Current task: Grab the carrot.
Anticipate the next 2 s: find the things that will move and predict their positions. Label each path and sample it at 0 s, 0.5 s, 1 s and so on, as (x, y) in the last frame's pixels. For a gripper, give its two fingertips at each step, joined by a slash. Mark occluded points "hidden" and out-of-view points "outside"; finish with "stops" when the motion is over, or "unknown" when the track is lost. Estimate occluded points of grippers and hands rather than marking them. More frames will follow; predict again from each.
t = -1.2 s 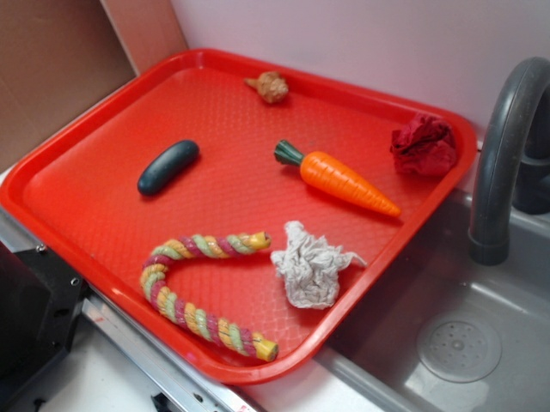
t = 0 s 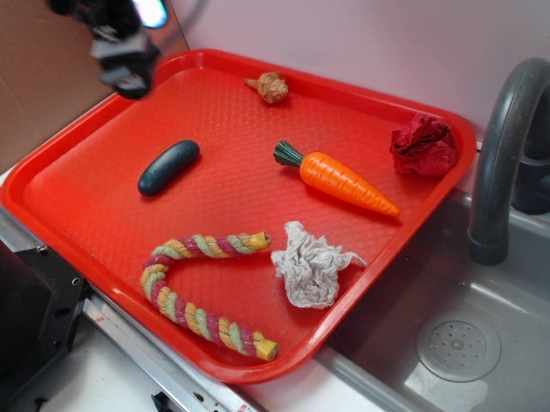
orange toy carrot: (337, 179) (337, 179) (337, 179) (337, 180) (311, 148)
black robot gripper: (120, 51)/(146, 15) (205, 107)/(232, 70) (289, 162)/(319, 124) (325, 187)/(348, 156) (302, 159)/(316, 133)

